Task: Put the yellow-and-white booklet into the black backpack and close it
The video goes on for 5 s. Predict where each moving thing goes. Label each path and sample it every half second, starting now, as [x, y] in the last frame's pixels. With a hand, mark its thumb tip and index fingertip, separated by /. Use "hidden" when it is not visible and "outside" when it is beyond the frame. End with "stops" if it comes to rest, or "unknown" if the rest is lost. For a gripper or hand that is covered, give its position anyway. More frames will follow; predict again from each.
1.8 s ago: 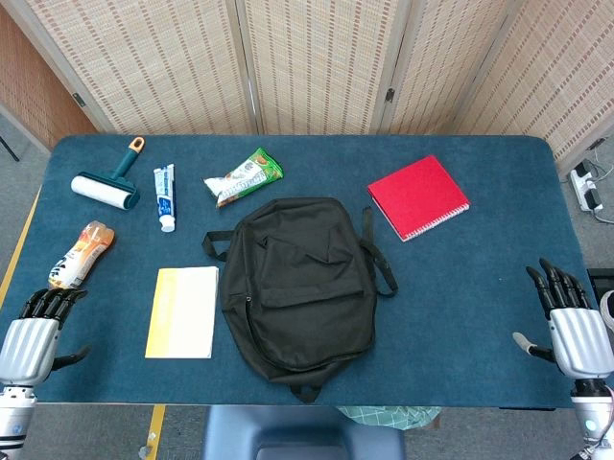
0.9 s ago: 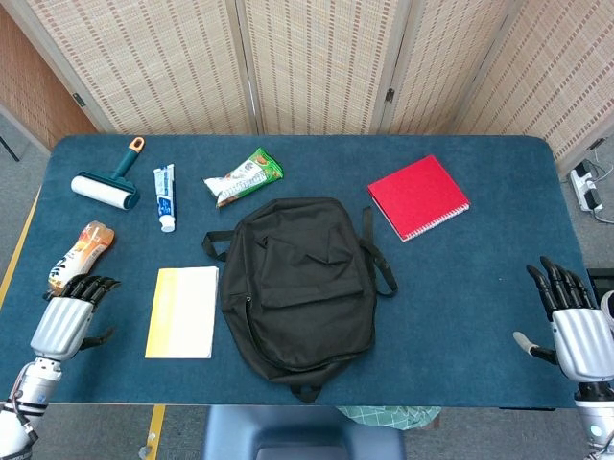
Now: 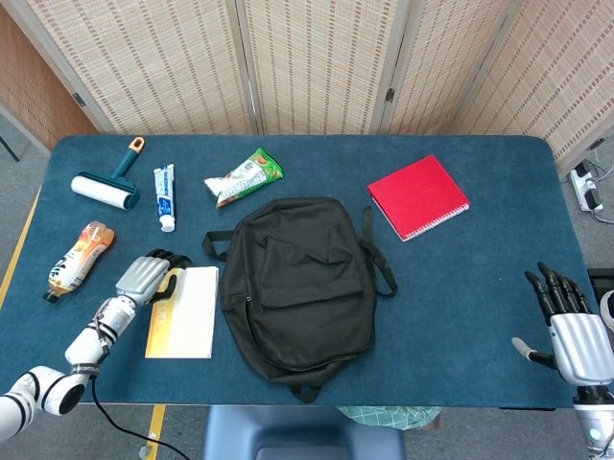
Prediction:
yellow-and-white booklet: [182, 312] [182, 312] [182, 329] [182, 329] [182, 329] [188, 327] [192, 325] [192, 325] [192, 325] [193, 325] [199, 319]
left robot hand: [175, 276]/[191, 262] [168, 274]/[183, 261] [155, 286]/[166, 276] [122, 343]/[139, 282] [135, 369]/[164, 310] [159, 369]/[187, 312] [169, 360]/[192, 306] [159, 360]/[182, 312] [166, 358]/[190, 310] [170, 356]/[191, 307] [180, 353]/[199, 310]

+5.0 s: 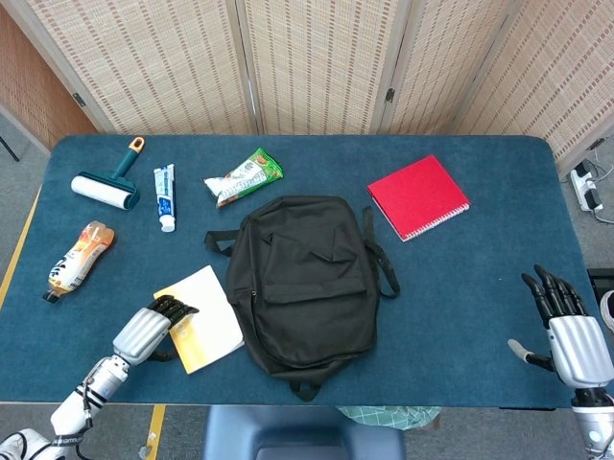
yellow-and-white booklet: [199, 319] [199, 314] [196, 312] [194, 309] [189, 304] [188, 298] stops
left robot hand: [180, 353]/[199, 310] [182, 345]/[201, 301] [179, 341]/[189, 311] [175, 339]/[179, 321] [169, 337]/[169, 326] [167, 334]/[165, 326] [168, 333]/[166, 325] [169, 333]/[167, 326] [170, 334]/[168, 327] [168, 334]/[166, 327] [165, 337]/[164, 328]
right robot hand: [508, 340]/[522, 274] [510, 340]/[525, 274] [510, 340]/[524, 275] [509, 341]/[523, 275] [498, 344]/[508, 277] [441, 356]/[431, 294] [375, 360]/[350, 305] [358, 352]/[328, 298] [364, 343]/[334, 287] [340, 347]/[316, 312] [326, 333]/[316, 306]

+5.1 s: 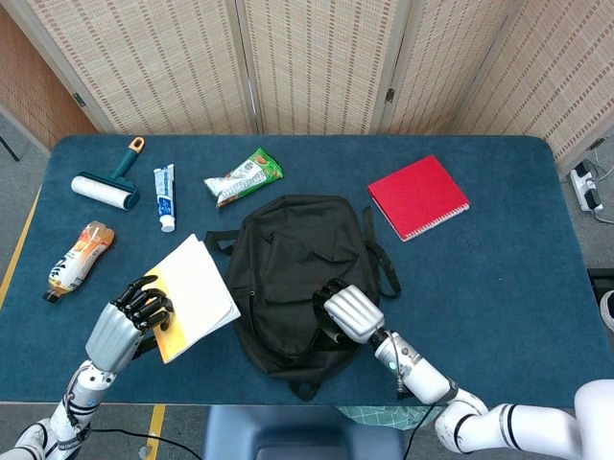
yellow-and-white booklet: [188, 299] [194, 306] [221, 333] [247, 352] [278, 346] [295, 337] [296, 318] [291, 297] stops
black backpack: [302, 287] [300, 286] [298, 286] [296, 286] [296, 286] [296, 286] [294, 285] [291, 284] stops
left robot hand: [165, 337]/[163, 329] [169, 345]/[167, 336] [191, 367]/[191, 361] [215, 382]/[215, 379] [250, 369]/[250, 368] [271, 354]/[271, 354] [278, 332]/[279, 330] [277, 307]/[279, 302] [272, 300]/[273, 287] [265, 311]/[276, 282] [224, 337]/[237, 300]
right robot hand: [323, 330]/[316, 305] [316, 287]/[313, 269] [303, 254]/[302, 239] [293, 249]/[293, 236] [281, 252]/[283, 237] [275, 256]/[279, 240] [271, 266]/[274, 246] [268, 274]/[273, 251] [272, 270]/[279, 250] [280, 262]/[289, 241] [282, 272]/[287, 251]

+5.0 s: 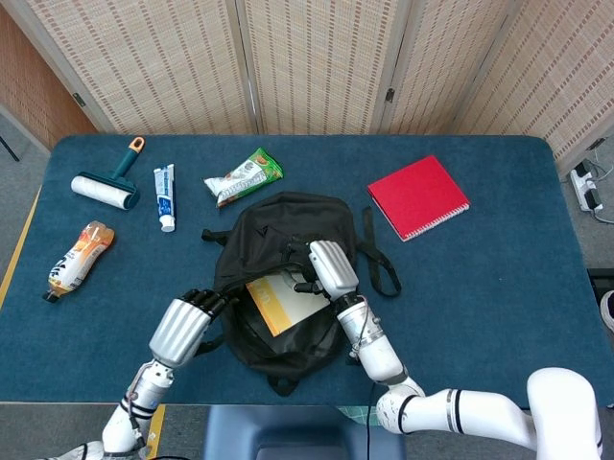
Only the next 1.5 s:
left robot hand: [224, 337]/[237, 300] [177, 330]/[182, 293] [137, 320]/[136, 281] [105, 328]/[97, 288]
right robot hand: [282, 272]/[287, 251] [305, 306]/[306, 250] [372, 304]/[361, 247] [486, 302]/[495, 246]

